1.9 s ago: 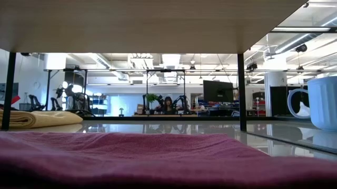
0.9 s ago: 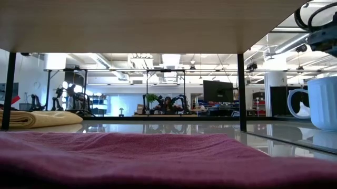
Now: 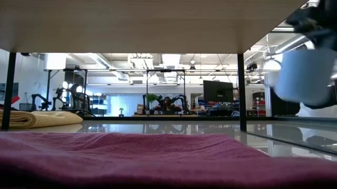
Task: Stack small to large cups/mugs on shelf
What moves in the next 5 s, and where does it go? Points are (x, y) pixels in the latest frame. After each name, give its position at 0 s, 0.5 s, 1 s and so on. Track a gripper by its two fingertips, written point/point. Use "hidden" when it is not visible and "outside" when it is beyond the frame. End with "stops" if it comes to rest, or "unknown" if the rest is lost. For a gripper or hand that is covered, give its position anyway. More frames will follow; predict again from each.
light blue mug: (303, 77) hidden hidden (128, 74) (128, 93) (129, 106) (129, 106) (129, 107) (129, 107) (129, 107) (126, 107)
left gripper: outside outside outside outside outside outside outside (114, 71)/(117, 65) (117, 81)/(121, 77) (120, 91)/(124, 89) (118, 95)/(121, 95)
right gripper: (322, 62)/(328, 64) outside outside (140, 73)/(143, 75) (139, 85)/(144, 87) outside outside outside outside outside outside

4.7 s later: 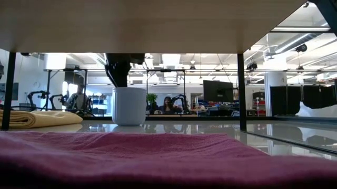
light blue mug: (129, 107) (124, 107) (122, 107) (124, 107) (122, 106) (118, 105) (121, 103) (126, 105) (130, 106) stops
left gripper: (122, 94)/(125, 93) (115, 96)/(118, 95) (115, 96)/(118, 96) (119, 96)/(122, 95) (117, 96)/(119, 95) (109, 94)/(112, 93) (110, 91)/(113, 90) (113, 94)/(116, 93) (116, 98)/(120, 96) (106, 97)/(110, 96) (100, 97)/(104, 96)

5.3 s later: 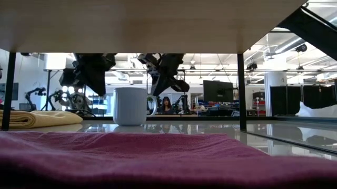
light blue mug: (131, 107) (134, 107) (136, 106) (134, 107) (135, 107) (136, 107) (137, 107) (140, 107) (142, 107) (136, 106) (130, 106)
left gripper: (101, 97)/(105, 96) (112, 106)/(116, 104) (114, 104)/(117, 102) (112, 102)/(116, 99) (113, 101)/(117, 98) (113, 100)/(117, 97) (114, 99)/(118, 97) (117, 102)/(121, 99) (119, 104)/(123, 101) (114, 107)/(118, 104) (110, 109)/(113, 107)
right gripper: (151, 97)/(153, 98) (151, 102)/(154, 103) (152, 101)/(155, 102) (147, 94)/(150, 96) (149, 93)/(152, 94) (151, 91)/(154, 92) (153, 89)/(156, 90) (157, 94)/(160, 95) (158, 97)/(161, 98) (151, 94)/(154, 95) (143, 91)/(146, 92)

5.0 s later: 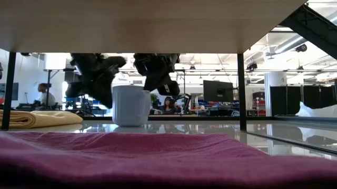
light blue mug: (130, 106) (125, 106) (123, 106) (123, 106) (124, 106) (127, 106) stops
left gripper: (110, 109)/(113, 107) (100, 106)/(105, 104) (98, 106)/(102, 104) (97, 106)/(101, 103) (100, 105)/(104, 102) (108, 106)/(112, 103) (110, 109)/(114, 106) (109, 109)/(113, 106) (109, 109)/(113, 106) (110, 107)/(113, 104) (110, 105)/(113, 102)
right gripper: (143, 91)/(146, 92) (134, 85)/(137, 87) (130, 82)/(132, 83) (135, 87)/(138, 89) (139, 91)/(142, 93) (138, 91)/(141, 93) (143, 94)/(146, 95) (145, 95)/(149, 96) (144, 95)/(147, 97) (146, 97)/(149, 98) (147, 98)/(151, 99)

